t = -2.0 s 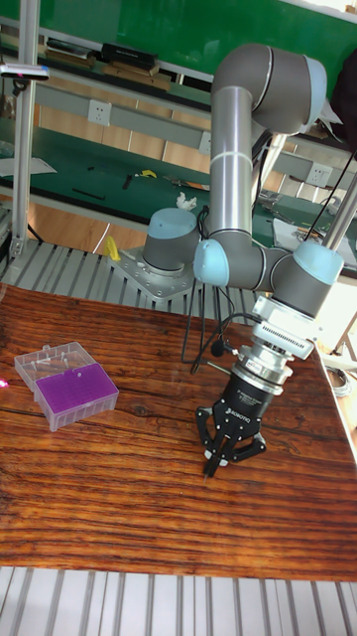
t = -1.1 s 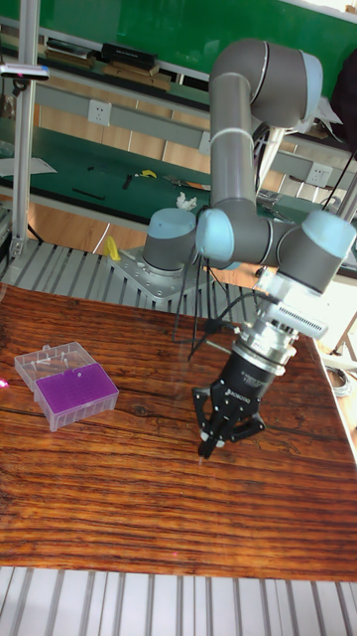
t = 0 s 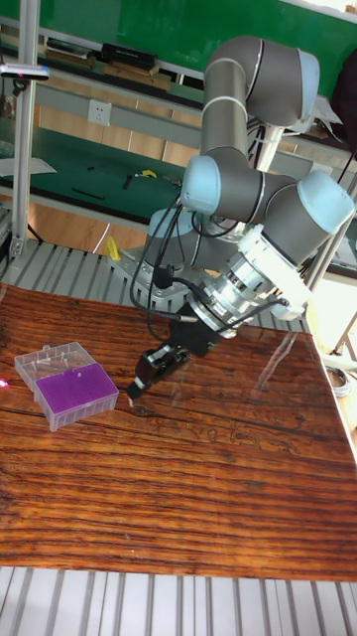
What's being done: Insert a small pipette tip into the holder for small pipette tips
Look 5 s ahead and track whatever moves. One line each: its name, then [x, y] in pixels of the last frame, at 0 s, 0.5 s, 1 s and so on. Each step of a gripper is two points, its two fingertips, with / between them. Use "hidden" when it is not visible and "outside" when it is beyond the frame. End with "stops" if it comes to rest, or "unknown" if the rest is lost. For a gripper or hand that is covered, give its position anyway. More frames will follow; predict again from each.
small clear pipette tip: [131, 401] [110, 399] [90, 396] [81, 391] [78, 384] [76, 377] [73, 377] [70, 378] [67, 383] [64, 390] [62, 393]
black two-finger gripper: [129, 393]/[132, 397] [110, 392]/[111, 396] [89, 390]/[90, 393] [81, 385]/[81, 388] [78, 379]/[79, 383] [76, 372]/[77, 377] [74, 372]/[75, 376] [71, 373]/[71, 378] [67, 378]/[68, 383] [64, 384]/[65, 390] [62, 388]/[63, 393]

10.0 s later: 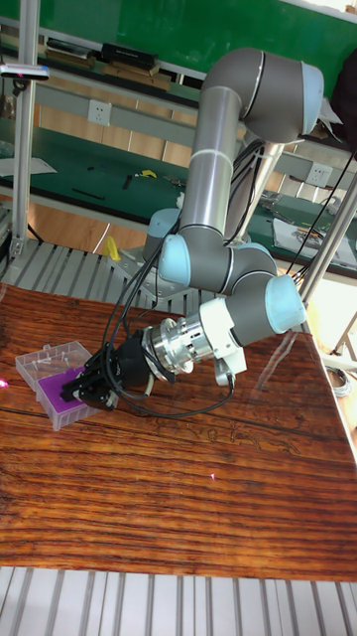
black two-finger gripper: [63, 388]/[63, 398] [64, 384]/[63, 396] [65, 381]/[62, 394] [56, 373]/[53, 387] [49, 367]/[46, 380] [49, 364]/[46, 375] [49, 362]/[47, 370] [77, 356]/[77, 362] [105, 349]/[107, 354] [154, 371]/[158, 374] [189, 392]/[194, 393]

